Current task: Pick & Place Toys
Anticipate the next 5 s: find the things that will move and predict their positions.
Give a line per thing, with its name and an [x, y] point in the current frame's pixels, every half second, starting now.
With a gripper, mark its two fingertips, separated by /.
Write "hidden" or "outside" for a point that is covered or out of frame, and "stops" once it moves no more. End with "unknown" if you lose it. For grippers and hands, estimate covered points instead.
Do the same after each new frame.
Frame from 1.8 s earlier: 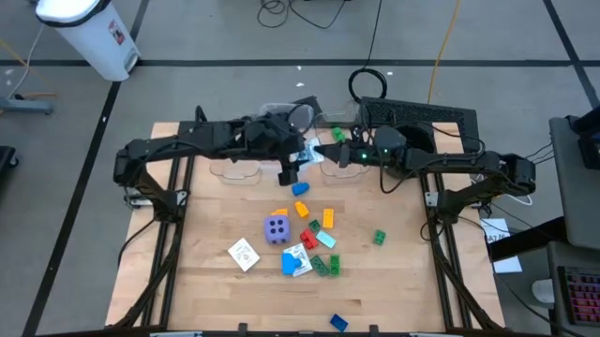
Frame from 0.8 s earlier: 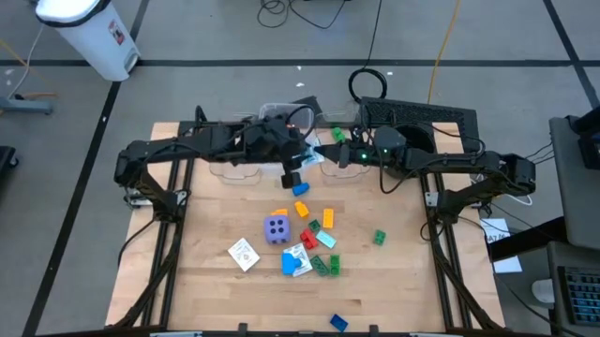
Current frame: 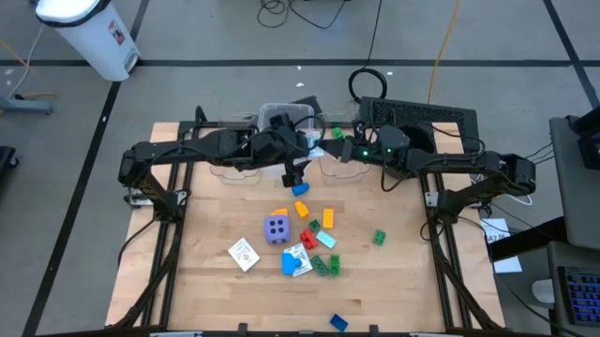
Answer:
light blue card box: [308, 147] [308, 145] [308, 145] [295, 135] [263, 118] [232, 110] [236, 124] [233, 126] [229, 133] [224, 140] [226, 144]
robot's left gripper: [305, 133]/[311, 159] [305, 132]/[311, 157] [305, 132]/[310, 155] [300, 132]/[305, 154] [244, 99]/[260, 113] [223, 110]/[242, 114] [228, 126]/[246, 127] [226, 128]/[243, 127] [228, 141]/[244, 140] [219, 142]/[235, 141] [217, 140]/[234, 138]
robot's right gripper: [315, 141]/[316, 141] [315, 140]/[316, 140] [316, 140]/[316, 140] [319, 130]/[319, 129] [325, 120]/[324, 120] [338, 115]/[335, 113] [348, 115]/[343, 114] [347, 118]/[342, 117] [345, 119]/[341, 118] stops

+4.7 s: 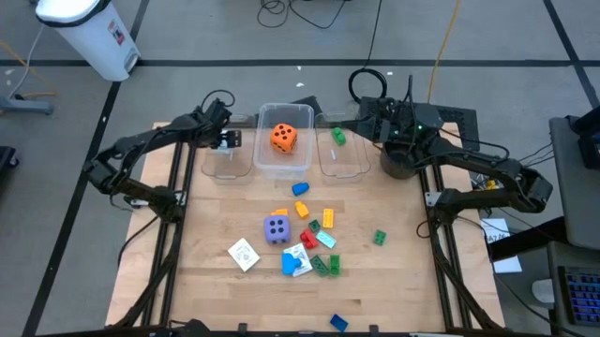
light blue card box: [222, 143] [228, 144] [234, 145] [239, 146] stops
robot's left gripper: [215, 142]/[231, 142] [220, 139]/[236, 138] [227, 145]/[242, 145] [231, 145]/[247, 144] [232, 142]/[249, 142] [232, 142]/[248, 143] [230, 142]/[250, 142] [236, 140]/[252, 140] [236, 125]/[245, 126] [247, 168]/[247, 173] [272, 209]/[270, 221]
robot's right gripper: [344, 123]/[341, 122] [344, 123]/[341, 122] [344, 123]/[341, 122] [344, 124]/[341, 124] [344, 124]/[341, 124] [344, 124]/[341, 124] [344, 124]/[341, 124] [344, 124]/[341, 123] [343, 123]/[340, 122] [329, 141]/[327, 141] [322, 206]/[319, 201]

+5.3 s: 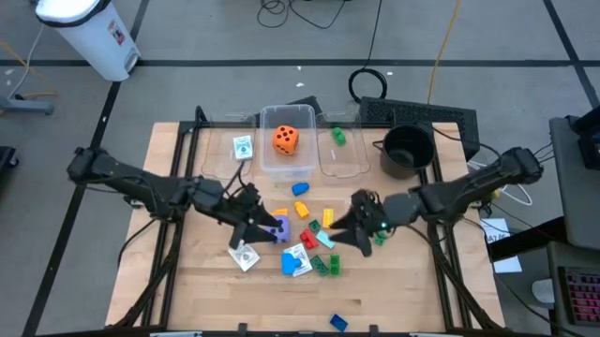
small green brick: [380, 238] [380, 238] [380, 238] [380, 238] hidden hidden hidden hidden [369, 201] [369, 201] hidden
robot's left gripper: [282, 228]/[278, 240] [285, 247]/[279, 259] [289, 254]/[282, 265] [294, 243]/[289, 255] [304, 237]/[296, 249] [305, 231]/[293, 239] [306, 220]/[295, 226] [307, 212]/[297, 218] [306, 215]/[295, 220] [302, 207]/[290, 213] [299, 203]/[286, 210]
robot's right gripper: [329, 239]/[330, 229] [380, 254]/[385, 241] [386, 255]/[391, 243] [381, 245]/[392, 241] [365, 232]/[375, 232] [361, 217]/[372, 216] [371, 217]/[379, 214] [369, 208]/[376, 206] [356, 190]/[362, 190] [353, 170]/[354, 170] [358, 182]/[359, 182]

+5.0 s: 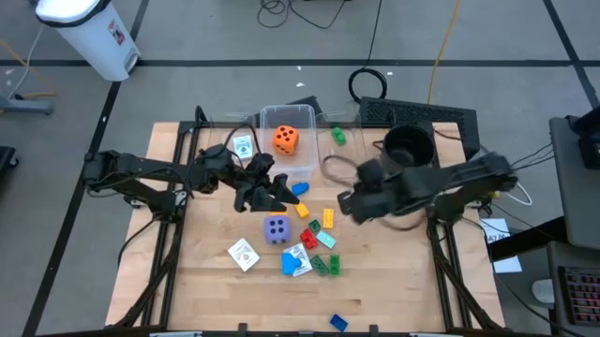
small green brick: hidden hidden hidden hidden hidden hidden hidden [352, 167] [346, 137] [342, 132] [333, 137]
robot's left gripper: [299, 203]/[286, 210] [296, 201]/[284, 206] [295, 202]/[282, 207] [295, 201]/[282, 206] [295, 201]/[282, 206] [295, 202]/[282, 206] [295, 202]/[282, 206] [295, 201]/[282, 206] [300, 188]/[289, 193] [305, 168]/[299, 173] [305, 161]/[299, 165]
robot's right gripper: [358, 182]/[359, 182] [369, 190]/[369, 190] [376, 188]/[386, 187] [367, 195]/[384, 196] [364, 197]/[380, 198] [367, 202]/[381, 203] [371, 202]/[378, 201] [357, 187]/[364, 186] [345, 143]/[351, 141] [344, 139]/[350, 135] [333, 143]/[338, 140]

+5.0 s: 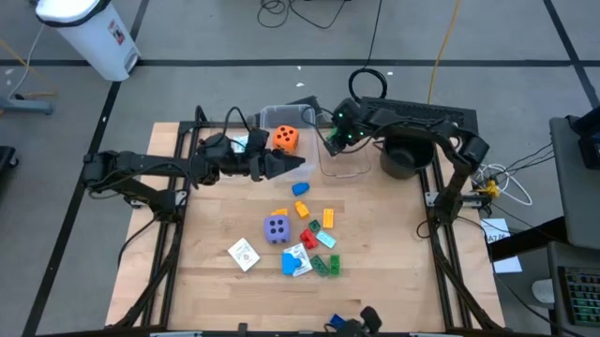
robot's left gripper: [305, 161]/[299, 165] [289, 142]/[281, 146] [283, 141]/[276, 145] [283, 141]/[276, 145] [283, 141]/[276, 145] [283, 132]/[277, 138] [280, 123]/[276, 129] [280, 124]/[276, 129] [283, 132]/[281, 137] [285, 140]/[284, 146] [286, 146]/[286, 154]
robot's right gripper: [333, 143]/[338, 140] [329, 145]/[335, 142] [329, 143]/[336, 140] [328, 142]/[334, 139] [327, 141]/[335, 137] [329, 121]/[336, 118] [338, 105]/[346, 102] [341, 102]/[348, 99] stops

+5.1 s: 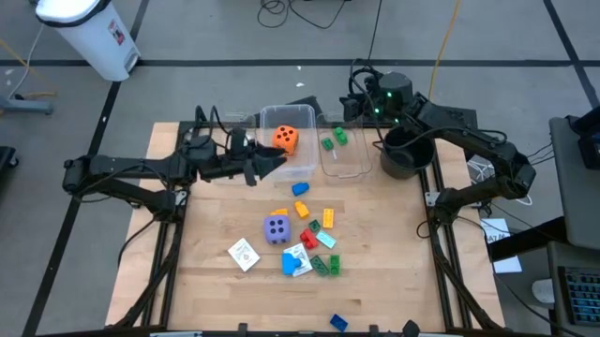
robot's left gripper: [286, 151]/[287, 159] [282, 172]/[288, 182] [260, 185]/[269, 197] [254, 221]/[264, 233] [235, 239]/[249, 248] [219, 252]/[235, 253] [230, 259]/[247, 255] [240, 250]/[257, 252] [247, 258]/[263, 261] [251, 271]/[266, 275] [250, 278]/[265, 282]
robot's right gripper: [340, 99]/[347, 96] [317, 119]/[317, 113] [311, 166]/[309, 156] [319, 204]/[316, 194] [312, 190]/[314, 181] [311, 190]/[314, 181] [314, 193]/[316, 183] [318, 200]/[320, 190] [318, 198]/[319, 188] stops

